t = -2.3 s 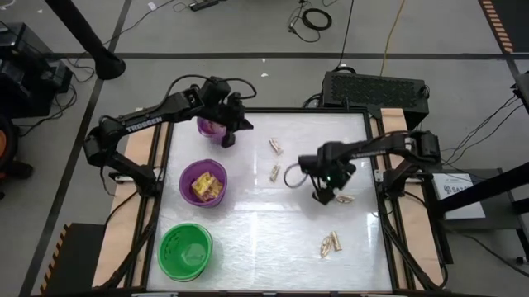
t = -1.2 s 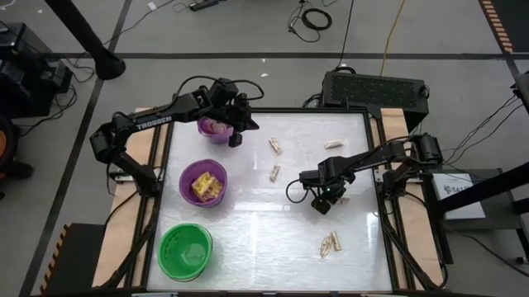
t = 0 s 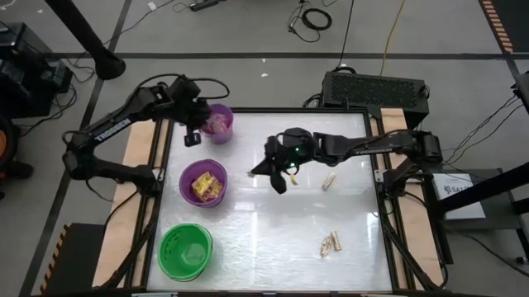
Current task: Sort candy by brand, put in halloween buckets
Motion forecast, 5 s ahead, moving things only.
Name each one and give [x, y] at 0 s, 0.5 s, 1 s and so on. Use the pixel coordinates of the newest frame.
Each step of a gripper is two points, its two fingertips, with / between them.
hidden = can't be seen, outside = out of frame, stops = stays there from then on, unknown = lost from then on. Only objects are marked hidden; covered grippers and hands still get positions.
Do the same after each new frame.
cream wrapped candy: [251, 174] [224, 187] [193, 233] [186, 245] [198, 259] stops
robot's left gripper: [206, 124]/[207, 125] [202, 120]/[202, 122] [204, 123]/[204, 124] [202, 123]/[202, 124] [199, 124]/[199, 125] [197, 123]/[197, 124] [197, 123]/[197, 124] [202, 122]/[202, 123] [208, 123]/[209, 124] [219, 114]/[219, 115] [215, 100]/[216, 101]
robot's right gripper: [253, 173]/[253, 173] [227, 188]/[227, 188] [196, 232]/[196, 232] [185, 247]/[185, 247] [186, 246]/[185, 242] [198, 237]/[197, 233] [254, 190]/[254, 186] [269, 149]/[271, 146] [274, 121]/[276, 119] [279, 113]/[281, 111] [270, 134]/[272, 132]

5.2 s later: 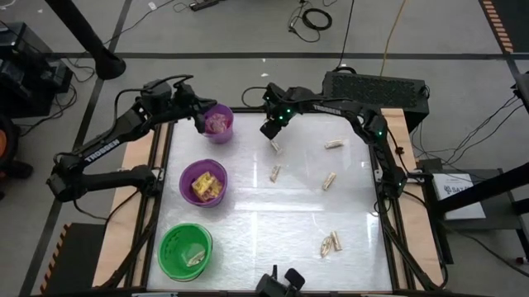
cream wrapped candy: [275, 146] [275, 146] hidden hidden hidden hidden [225, 197] [216, 218] [202, 237] [191, 244] [193, 247]
robot's left gripper: [216, 101]/[216, 102] [216, 110]/[217, 110] [217, 113]/[217, 114] [217, 113]/[217, 114] [217, 112]/[217, 113] [215, 118]/[216, 119] [213, 123]/[214, 124] [212, 127]/[212, 128] [212, 127]/[212, 128] [209, 131]/[209, 132] [209, 133]/[209, 134]
robot's right gripper: [271, 130]/[273, 128] [274, 143]/[276, 141] [279, 153]/[281, 151] [280, 156]/[282, 153] [276, 153]/[276, 153] [263, 166]/[263, 166] [234, 190]/[234, 190] [219, 211]/[219, 211] [203, 228]/[203, 228] [191, 240]/[191, 240] [189, 236]/[188, 231]

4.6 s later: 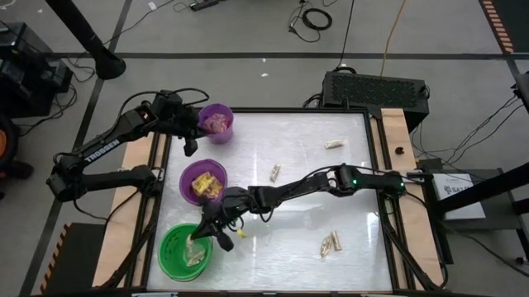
cream wrapped candy: [336, 241] [336, 241] [336, 241] [336, 241] [336, 241] hidden [334, 241] hidden hidden [275, 206] [229, 219]
robot's left gripper: [208, 133]/[208, 134] [210, 133]/[210, 134] [214, 135]/[214, 136] [219, 128]/[219, 129] [219, 127]/[219, 128] [218, 127]/[219, 128] [217, 130]/[218, 131] [217, 131]/[217, 132] stops
robot's right gripper: [190, 239]/[190, 239] [188, 231]/[187, 227] [256, 215]/[258, 210] [316, 230]/[318, 226] [339, 249]/[343, 247] [341, 250]/[345, 248] [337, 249]/[340, 246] [333, 253]/[335, 251] [329, 252]/[329, 252] [272, 218]/[272, 218] [226, 227]/[226, 227]

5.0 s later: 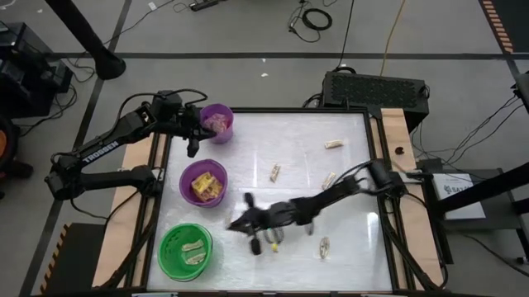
cream wrapped candy: [196, 258] [187, 262] [180, 266] stops
cream wrapped candy: [192, 245] [185, 249] [178, 252] stops
cream wrapped candy: [229, 219] [204, 227] [188, 231] [186, 230] [187, 237] [186, 250] [185, 244] [184, 238] [190, 234] [200, 238] [205, 242]
green plastic bucket: [185, 252] [175, 257] [168, 260] stops
robot's left gripper: [216, 134]/[216, 135] [214, 137]/[214, 138] [215, 137]/[215, 138] [192, 153]/[192, 153] [164, 159]/[164, 159] [161, 169]/[162, 169] [159, 194]/[159, 194] [166, 197]/[166, 197] [166, 213]/[166, 213] [167, 230]/[166, 231] [169, 229]/[163, 240]
robot's right gripper: [226, 227]/[226, 227] [191, 240]/[191, 240] [190, 239]/[190, 239] [188, 239]/[188, 239] [189, 245]/[189, 245] [186, 260]/[186, 260] [187, 257]/[187, 257] [186, 244]/[186, 244] [191, 238]/[191, 238] [205, 243]/[205, 243] [210, 248]/[210, 248]

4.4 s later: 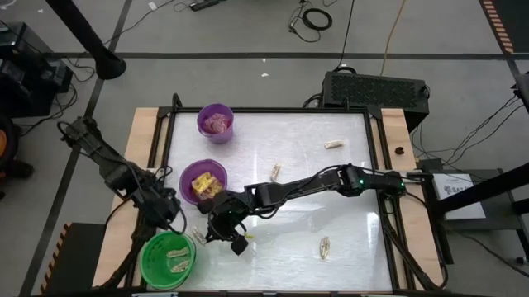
cream wrapped candy: [180, 266] [180, 266] [180, 266] [182, 269] [187, 268] [198, 263] stops
cream wrapped candy: [178, 252] [178, 252] [178, 252] [182, 253] [189, 252] [201, 247] stops
cream wrapped candy: [199, 237] [204, 241] [208, 245] [218, 245] [226, 247] [231, 251] [221, 250] [208, 249] [198, 248] [192, 246] [205, 257]
green plastic bucket: [168, 260] [168, 260] [168, 260] [170, 261] [178, 260] [192, 255] stops
robot's left gripper: [167, 229]/[166, 229] [168, 229]/[163, 239] [174, 230]/[168, 244] [174, 236]/[173, 239] [189, 236]/[189, 236] [200, 230]/[199, 233] [199, 228]/[196, 237] [194, 202]/[191, 214] [182, 170]/[179, 182] stops
robot's right gripper: [204, 242]/[204, 242] [208, 247]/[208, 247] [214, 250]/[214, 250] [219, 252]/[219, 252] [235, 256]/[235, 256] [244, 260]/[244, 260] [245, 259]/[245, 259] [225, 257]/[225, 257] [195, 250]/[195, 250] [194, 251]/[193, 249] [210, 248]/[208, 242]

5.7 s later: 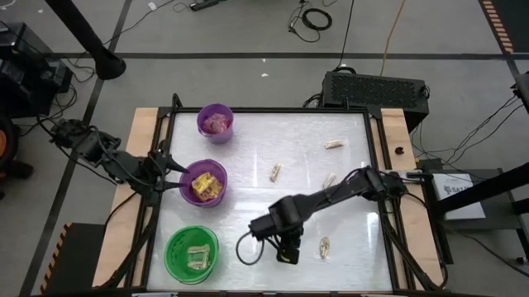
cream wrapped candy: [275, 173] hidden [275, 173] [273, 173] [271, 172] [270, 172] [272, 171] [274, 171] [275, 171] [268, 176] [235, 202]
robot's right gripper: [294, 241]/[295, 235] [283, 196]/[283, 192] [270, 161]/[271, 157] [278, 167]/[280, 164] [274, 165]/[276, 163] [274, 163]/[275, 163] [273, 166]/[281, 161] [269, 169]/[277, 164] [274, 173]/[281, 170] [274, 172]/[277, 170] [248, 172]/[251, 170]

